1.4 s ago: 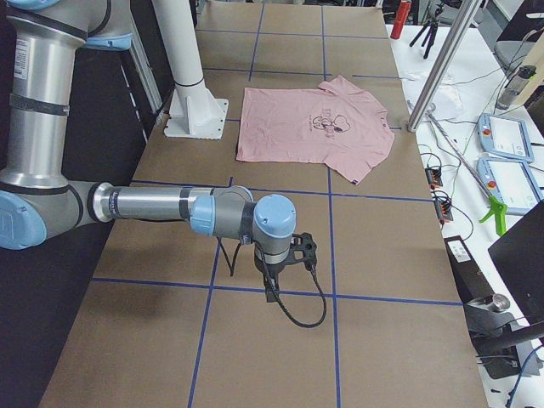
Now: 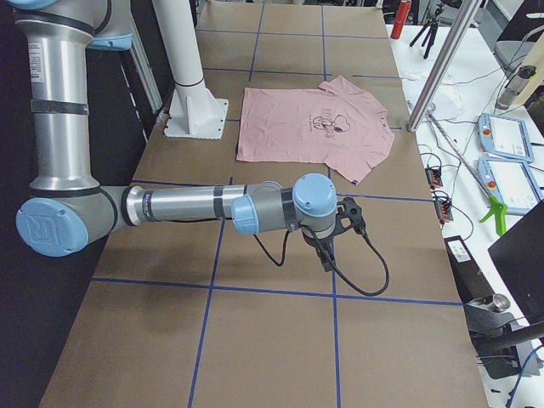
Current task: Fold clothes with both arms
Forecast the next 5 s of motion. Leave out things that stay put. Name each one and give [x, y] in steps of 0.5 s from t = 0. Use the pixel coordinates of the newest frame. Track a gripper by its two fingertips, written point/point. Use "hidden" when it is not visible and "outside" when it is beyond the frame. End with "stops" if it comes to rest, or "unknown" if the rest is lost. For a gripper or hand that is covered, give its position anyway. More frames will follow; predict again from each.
robot's left gripper: outside outside outside/[330, 2] stops
robot's right gripper: [314, 235]/[326, 264] [341, 197]/[350, 224] [355, 172]/[360, 193] [358, 170]/[360, 188] [355, 173]/[357, 187] [355, 174]/[356, 186] [355, 174]/[356, 184] [355, 177]/[356, 186] [356, 181]/[356, 181] [359, 160]/[359, 160] [352, 138]/[352, 138]

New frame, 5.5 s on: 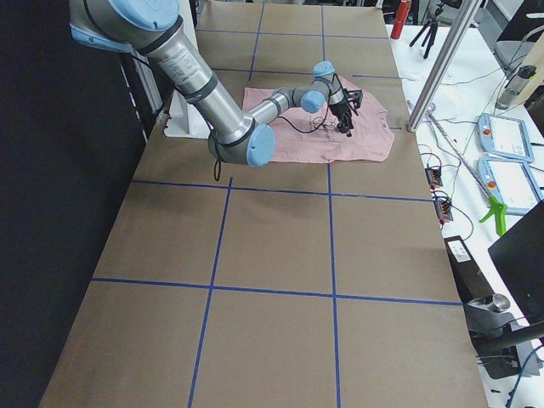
robot's left gripper: outside/[328, 4] [339, 8]/[332, 14] [347, 29]/[345, 34] [347, 58]/[346, 62] [341, 73]/[341, 77] [341, 76]/[340, 80] [340, 78]/[339, 81] [340, 79]/[340, 79] [345, 80]/[345, 81] [345, 92]/[345, 92] [345, 98]/[345, 99]
robot's right gripper: [351, 130]/[350, 137] [357, 125]/[358, 139] [363, 148]/[370, 165] [357, 171]/[366, 190] stops

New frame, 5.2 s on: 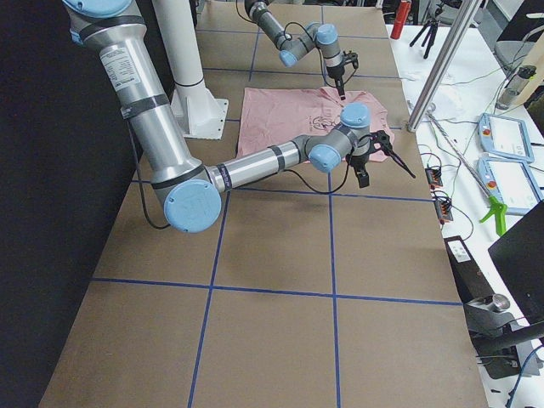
robot's left gripper: [343, 95]/[344, 101] [324, 82]/[323, 91] [289, 83]/[286, 90] [260, 87]/[259, 93] [250, 89]/[249, 95] [247, 90]/[247, 95] stops
robot's right gripper: [354, 168]/[363, 188] [324, 137]/[326, 156] [270, 126]/[267, 143] [250, 130]/[245, 147] [249, 130]/[245, 147] [249, 130]/[244, 146] [249, 131]/[244, 147] [247, 142]/[242, 155] [245, 148]/[241, 159] [244, 152]/[241, 161] [243, 153]/[240, 162]

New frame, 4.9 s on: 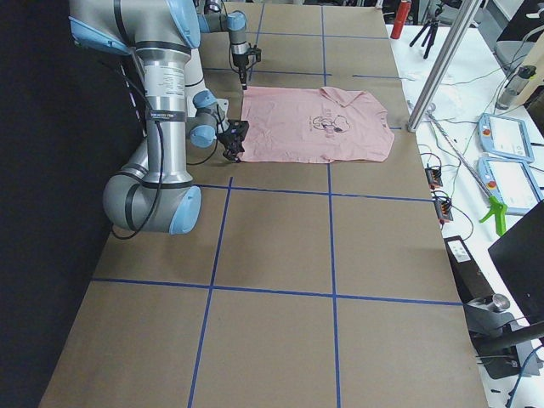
pink printed T-shirt: [314, 126] [314, 126] [314, 125] [307, 122] [300, 119] [296, 116] [298, 116] [304, 117] [308, 119] stops
robot's left gripper: [245, 91]/[245, 91] [245, 91]/[245, 92] [245, 91]/[245, 92] [244, 90]/[244, 90] [234, 65]/[234, 65] [231, 40]/[231, 40] [255, 46]/[255, 46] [281, 48]/[281, 48] [294, 52]/[294, 52] [310, 62]/[310, 62] [322, 73]/[322, 73]
robot's right gripper: [243, 152]/[240, 162] [242, 154]/[239, 162] [242, 157]/[240, 161] [242, 157]/[242, 157] [236, 141]/[235, 141] [231, 118]/[230, 118] [259, 111]/[259, 111] [296, 114]/[296, 114] [313, 122]/[313, 123] [330, 129]/[330, 129] [337, 132]/[337, 133]

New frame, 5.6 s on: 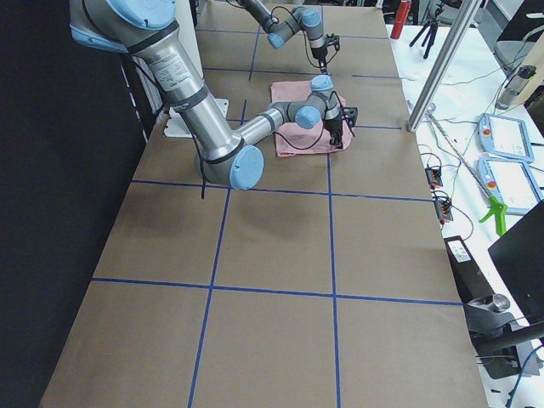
pink printed T-shirt: [311, 119] [311, 119] [311, 119] [311, 119] [311, 119] [311, 119] [311, 118] [310, 115] [320, 106] [330, 98] [336, 95]
robot's left gripper: [326, 78]/[326, 78] [320, 66]/[318, 71] [298, 65]/[297, 72] [285, 79]/[286, 83] [281, 81]/[282, 86] [278, 84]/[278, 89] [273, 88]/[274, 91] [280, 84]/[280, 84] [314, 70]/[314, 70] [353, 66]/[353, 66] [364, 47]/[361, 53]
robot's right gripper: [341, 148]/[340, 148] [345, 138]/[344, 148] [335, 131]/[335, 148] [333, 132]/[333, 149] [333, 132]/[333, 149] [333, 133]/[333, 150] [333, 133]/[333, 150] [332, 133]/[332, 150] [331, 133]/[331, 150] [331, 132]/[330, 149] [327, 126]/[325, 142]

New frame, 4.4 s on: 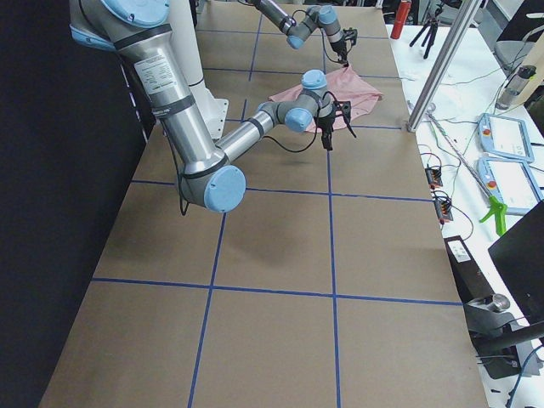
pink printed T-shirt: [328, 99] [334, 96] [338, 94] [338, 94] [338, 94] [338, 94] [338, 94] [338, 94] [329, 102] [314, 115] [304, 119]
robot's left gripper: [346, 67]/[346, 68] [363, 52]/[361, 55] [362, 41]/[357, 51] [358, 42]/[354, 52] [357, 43]/[353, 53] [357, 44]/[353, 53] [357, 44]/[353, 53] [357, 43]/[353, 53] [357, 43]/[353, 53] [354, 47]/[349, 56] [352, 50]/[347, 58]
robot's right gripper: [331, 133]/[330, 150] [328, 129]/[327, 146] [329, 115]/[324, 128] [324, 110]/[320, 120] [322, 115]/[318, 123] [319, 118]/[316, 124] [317, 119]/[316, 124] [317, 120]/[316, 120] [308, 126]/[308, 127] [269, 131]/[269, 131] [259, 129]/[258, 133]

